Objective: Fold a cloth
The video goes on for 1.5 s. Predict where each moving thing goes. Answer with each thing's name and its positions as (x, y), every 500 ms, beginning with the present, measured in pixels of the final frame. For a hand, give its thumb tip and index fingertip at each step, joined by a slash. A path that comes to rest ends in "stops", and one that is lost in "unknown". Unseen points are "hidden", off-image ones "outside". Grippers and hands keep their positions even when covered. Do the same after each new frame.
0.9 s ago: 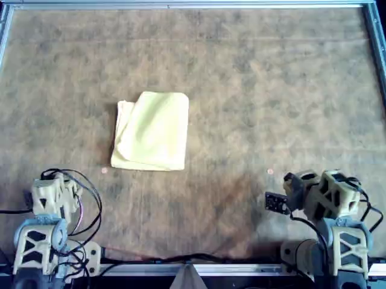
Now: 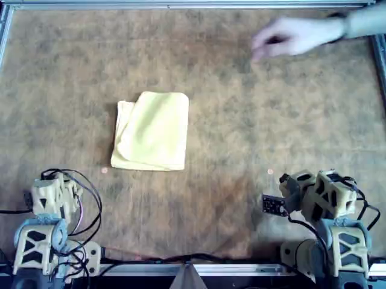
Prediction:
human hand: (253, 60)/(252, 48) (247, 68)/(244, 55) (242, 74)/(238, 60) outside

